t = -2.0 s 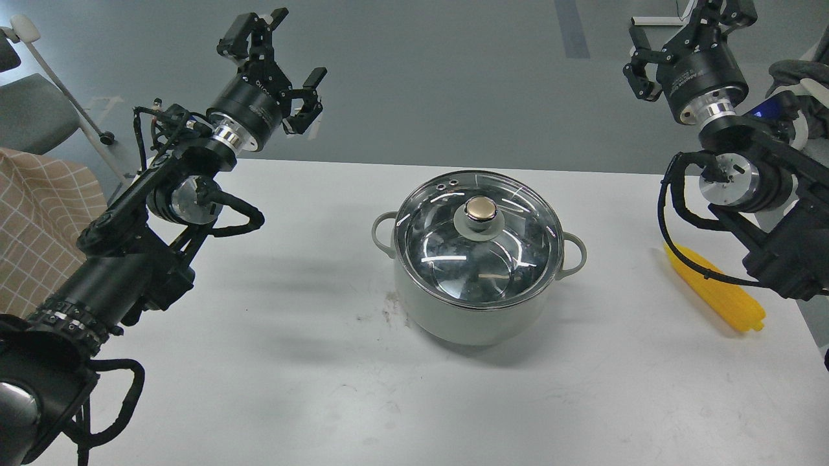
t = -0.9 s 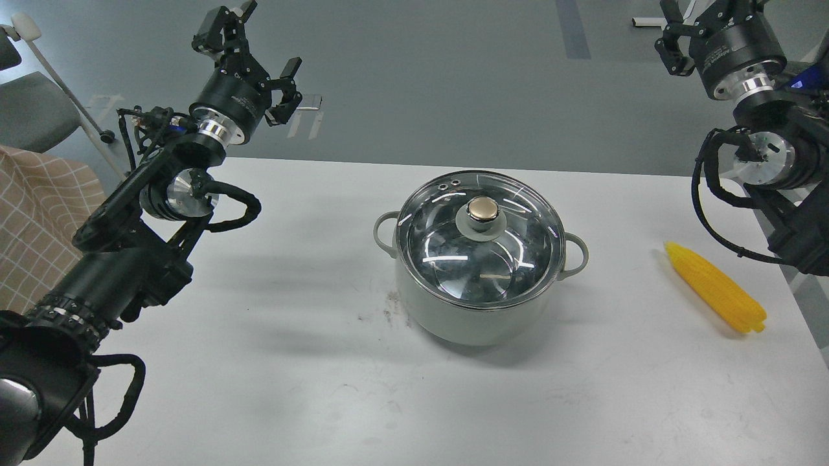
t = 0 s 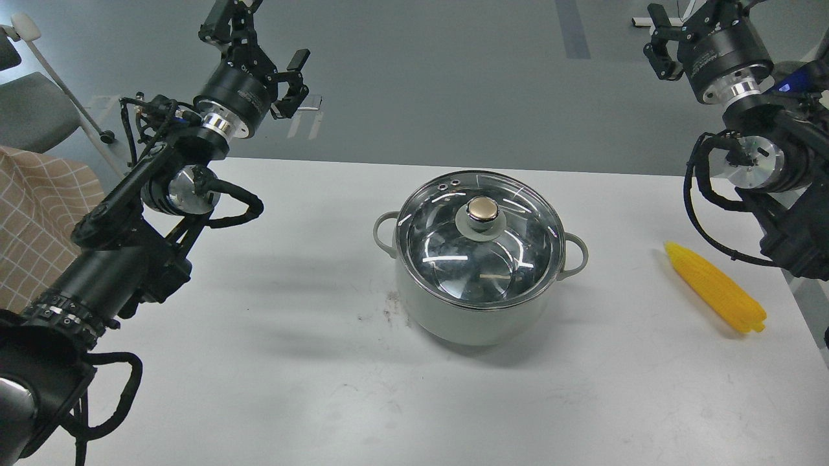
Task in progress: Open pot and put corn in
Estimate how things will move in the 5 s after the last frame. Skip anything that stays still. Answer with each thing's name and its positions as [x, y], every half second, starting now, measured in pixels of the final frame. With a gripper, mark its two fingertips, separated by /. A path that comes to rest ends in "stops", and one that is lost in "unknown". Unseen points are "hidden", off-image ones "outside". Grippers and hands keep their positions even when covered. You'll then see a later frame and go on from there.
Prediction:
glass lid with brass knob: [479, 238] [479, 238] [479, 238] [479, 238] [479, 238] [479, 238] [488, 232] [431, 160] [283, 147] [231, 226] [220, 263]
robot's left gripper: outside/[302, 48] outside [495, 156]/[459, 104] [522, 219]/[489, 172] [509, 218]/[483, 186] [507, 225]/[481, 191] [497, 214]/[489, 204] [497, 140]/[490, 130] [294, 125]/[286, 114] [213, 207]/[204, 199] [222, 240]/[212, 233]
robot's right gripper: outside/[656, 8] [745, 1]/[693, 56] [769, 30]/[717, 82] [770, 39]/[719, 91] [773, 47]/[721, 98] [774, 49]/[722, 99] [774, 49]/[722, 99] [780, 47]/[727, 98] [779, 51]/[727, 101] [777, 59]/[726, 108] [774, 65]/[724, 114]

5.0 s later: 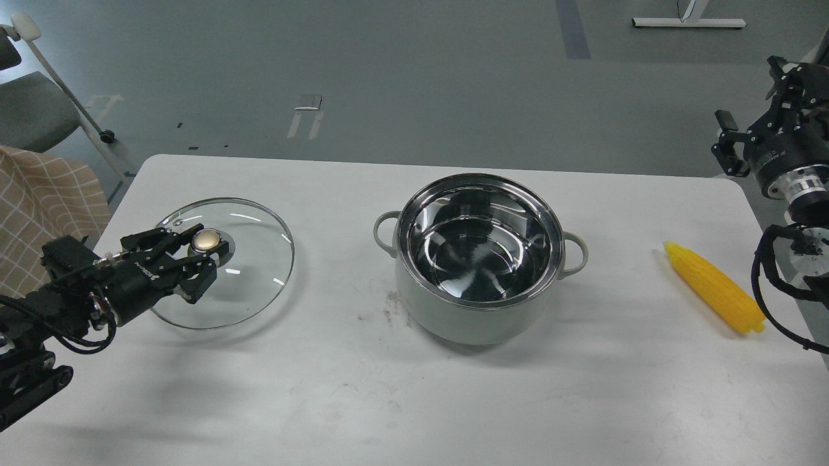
glass lid with brass knob: [220, 263] [224, 274] [224, 283] stops
yellow corn cob: [716, 287] [716, 287] [716, 287] [716, 287] [716, 287] [716, 287] [716, 287] [716, 287] [708, 280] [691, 123] [501, 170]
robot's left gripper: [221, 239]/[211, 232] [231, 252]/[216, 243] [234, 266]/[206, 250] [236, 254]/[200, 235] [181, 19]/[165, 45] outside/[222, 13] outside/[244, 11] outside/[239, 28] outside/[239, 29] outside/[240, 28] outside/[245, 30]
robot's right gripper: [775, 65]/[724, 114] [773, 76]/[724, 124] [770, 78]/[720, 126] [771, 77]/[721, 125] [776, 31]/[736, 88] [744, 176]/[787, 181] [751, 274]/[802, 260] [706, 294]/[736, 284] [696, 286]/[698, 285] [678, 118]/[680, 116] [481, 175]/[482, 172]

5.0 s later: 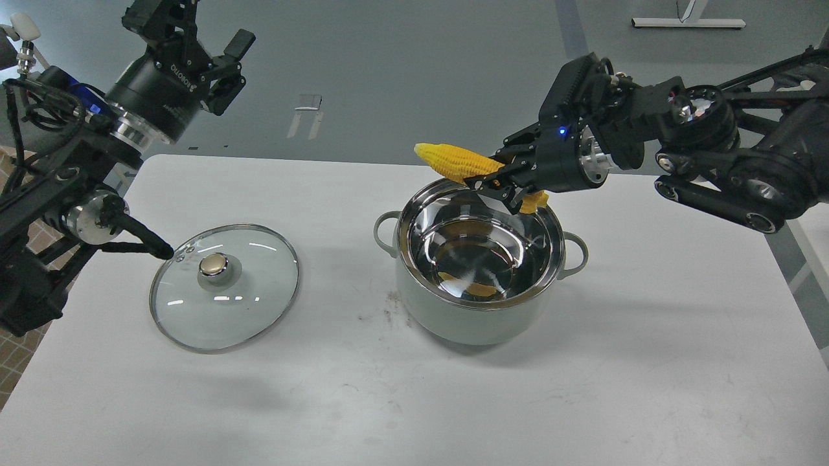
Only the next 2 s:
yellow corn cob: [482, 176] [488, 220] [488, 237] [481, 257] [482, 255]
robot's left gripper: outside/[246, 31] outside/[247, 33] outside/[247, 33] outside/[249, 34] outside/[262, 39]
robot's right gripper: [477, 185]/[479, 182] [488, 233]/[492, 226] [481, 256]/[492, 233] [480, 263]/[501, 221] [490, 21]/[531, 18]

